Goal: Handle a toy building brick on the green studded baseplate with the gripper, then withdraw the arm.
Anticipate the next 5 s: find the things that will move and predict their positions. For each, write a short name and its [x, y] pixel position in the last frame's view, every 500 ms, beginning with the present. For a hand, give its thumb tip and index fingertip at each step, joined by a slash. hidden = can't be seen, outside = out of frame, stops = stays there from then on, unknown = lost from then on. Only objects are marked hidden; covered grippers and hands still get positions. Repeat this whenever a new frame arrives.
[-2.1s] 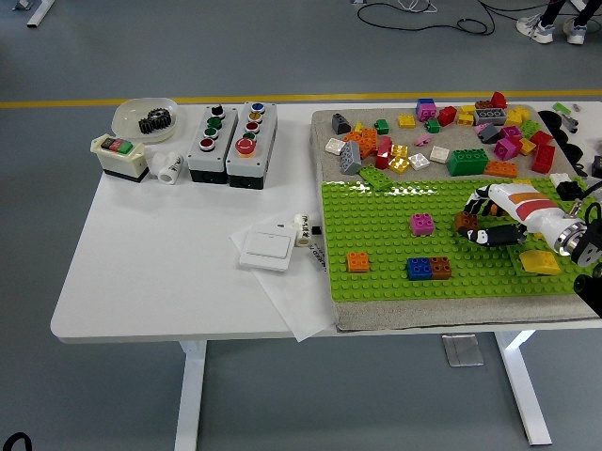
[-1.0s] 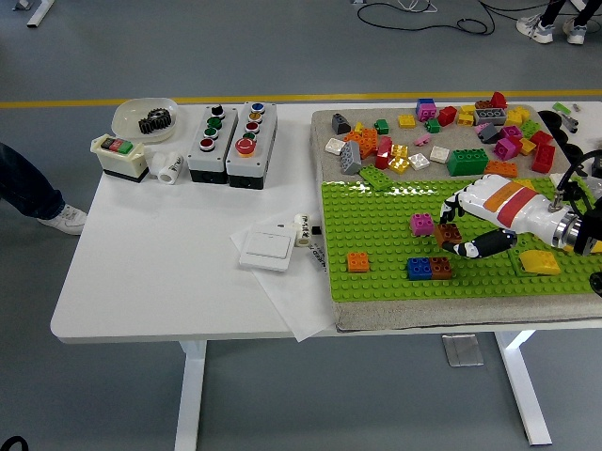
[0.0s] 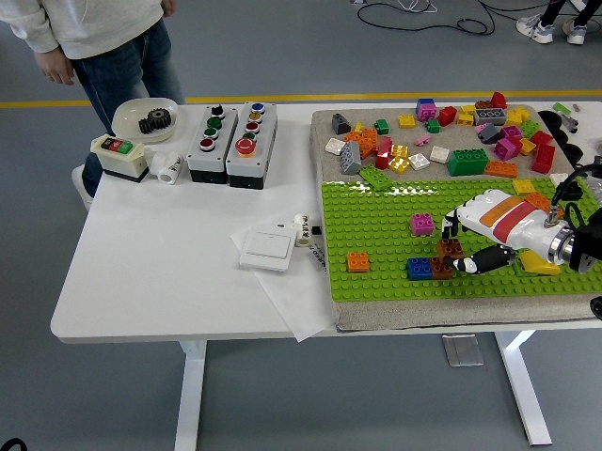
brown toy brick: [450, 250] [441, 257] [433, 260] stops
white robot hand: [444, 259]/[444, 239] [436, 267]/[437, 246] [427, 269]/[430, 249] [426, 270]/[429, 250] [423, 270]/[427, 250] [424, 272]/[426, 250] [428, 274]/[429, 249] [430, 274]/[426, 244] [433, 269]/[419, 222] [433, 273]/[424, 224] [427, 287]/[426, 254]
human hand on the left: [72, 75]/[71, 85] [150, 91]/[147, 100] [203, 101]/[192, 107] [220, 105]/[181, 103] [210, 109]/[184, 102] stops
human hand on the right: [166, 14]/[170, 15] [280, 27]/[289, 33] [369, 56]/[374, 66] [374, 104]/[388, 117] [371, 128]/[395, 147] stops

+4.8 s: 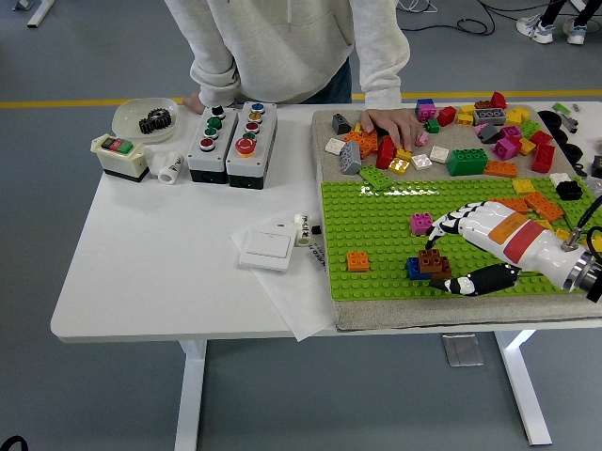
white robot hand: [429, 283]/[427, 248] [425, 293]/[423, 263] [428, 297]/[426, 267] [431, 299]/[429, 270] [433, 300]/[432, 273] stops

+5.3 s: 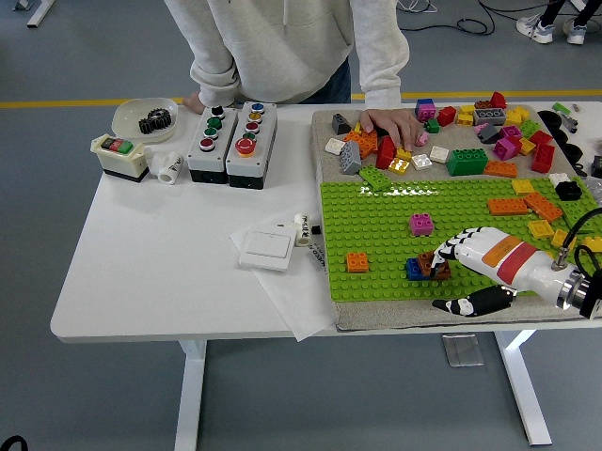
white robot hand: [432, 303]/[432, 275] [430, 299]/[431, 271] [429, 300]/[428, 272] [429, 301]/[428, 273] [430, 300]/[430, 271] [430, 294]/[430, 265] [436, 285]/[426, 240] [434, 279]/[421, 228] [432, 277]/[424, 235] [432, 276]/[431, 243] [431, 276]/[432, 247]
human hand on the right: [369, 131]/[398, 147] [394, 147]/[416, 169] [410, 169]/[427, 191] [407, 169]/[424, 196] stops

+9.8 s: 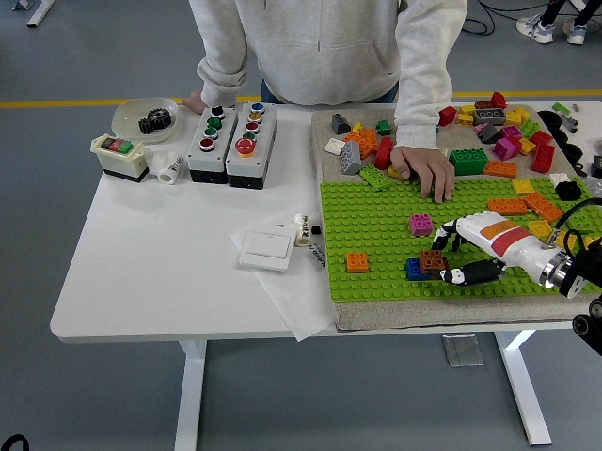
white robot hand: [428, 272]/[432, 249] [431, 279]/[427, 239] [432, 275]/[427, 224] [430, 298]/[419, 243] [428, 312]/[416, 262] [430, 313]/[421, 270] [433, 314]/[425, 272] [434, 315]/[427, 273] stops

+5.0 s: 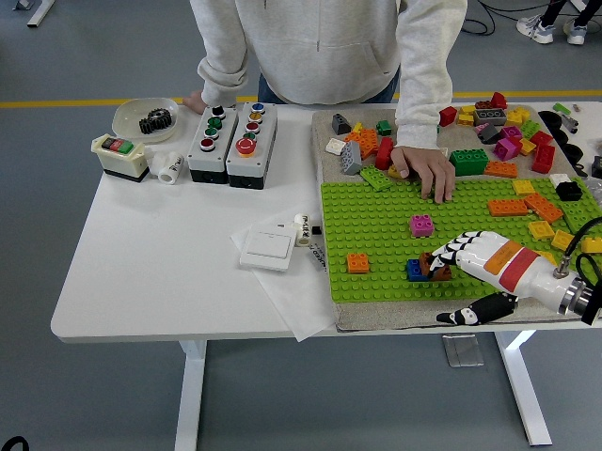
white robot hand: [436, 318]/[429, 276] [432, 294]/[426, 254] [436, 229]/[439, 199] [440, 193]/[446, 161] [429, 210]/[429, 174] [425, 227]/[419, 196] [421, 234]/[414, 201] [420, 238]/[414, 205] [416, 236]/[416, 212] [415, 239]/[419, 216] [415, 237]/[422, 216]
human hand on the right: [404, 177]/[424, 198] [404, 165]/[422, 196] [398, 145]/[420, 172] [379, 139]/[407, 167] [384, 149]/[414, 187] stops

